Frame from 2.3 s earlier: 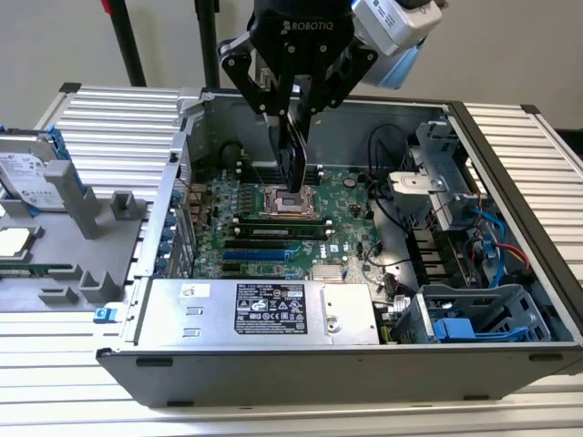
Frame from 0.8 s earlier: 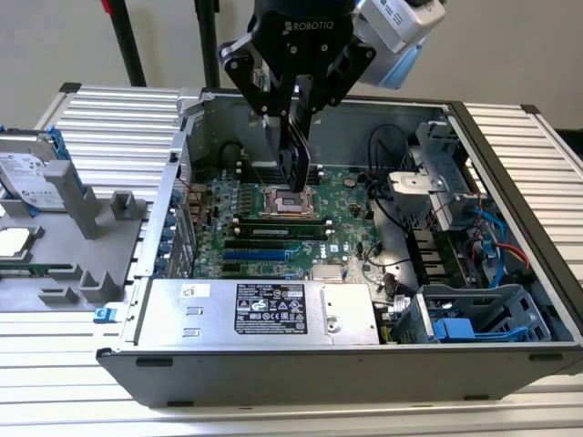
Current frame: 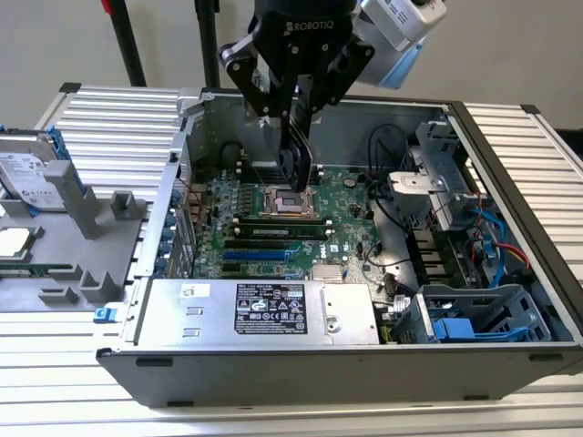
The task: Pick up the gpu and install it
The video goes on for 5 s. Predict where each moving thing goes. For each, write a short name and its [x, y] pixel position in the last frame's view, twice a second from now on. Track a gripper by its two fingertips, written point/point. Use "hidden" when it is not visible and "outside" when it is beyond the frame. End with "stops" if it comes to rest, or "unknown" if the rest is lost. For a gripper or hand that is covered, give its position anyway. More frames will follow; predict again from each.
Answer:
graphics card with black cooler: [280, 130] [279, 130] [278, 130] [276, 130] [275, 130] [274, 131] [273, 131] [272, 131] stops

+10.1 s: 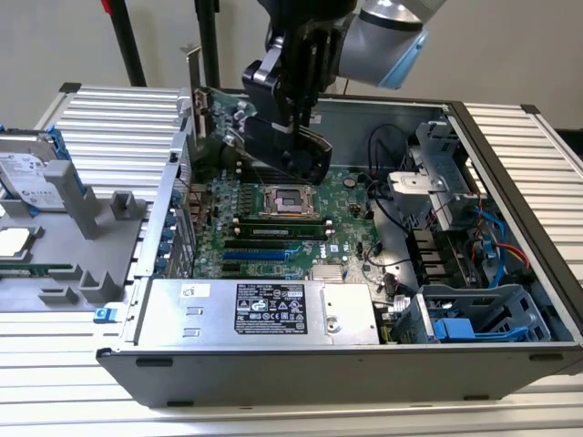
gripper: [288, 165]/[288, 165] [288, 165]/[288, 165] [288, 165]/[288, 165] [288, 165]/[288, 165] [288, 165]/[288, 165] [291, 165]/[291, 165] [296, 165]/[296, 165] stops

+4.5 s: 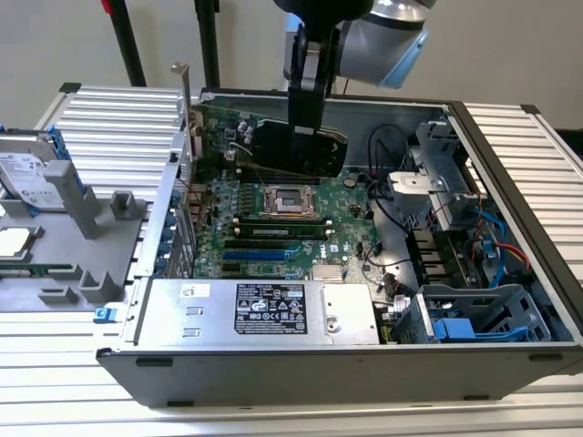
graphics card with black cooler: [265, 140] [266, 141] [266, 141] [266, 142] [266, 145] [267, 149] [267, 152] [268, 155] stops
gripper: [300, 165]/[300, 165] [300, 165]/[300, 165] [300, 165]/[300, 165] [300, 165]/[300, 165] [300, 167]/[300, 167] [301, 170]/[301, 170] [302, 174]/[302, 174] stops

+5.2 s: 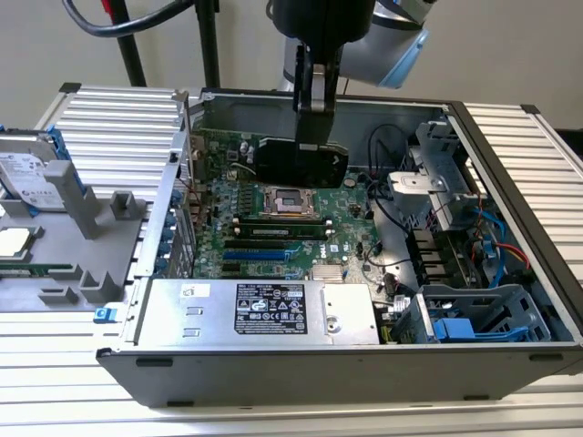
graphics card with black cooler: [268, 159] [268, 161] [267, 162] [267, 164] [267, 166] [267, 167] [267, 168] [267, 169] stops
gripper: [302, 178]/[302, 178] [302, 180]/[302, 180] [301, 181]/[301, 181] [301, 183]/[301, 183] [301, 184]/[301, 184] [301, 185]/[301, 185] [301, 187]/[301, 187] [301, 188]/[301, 188] stops

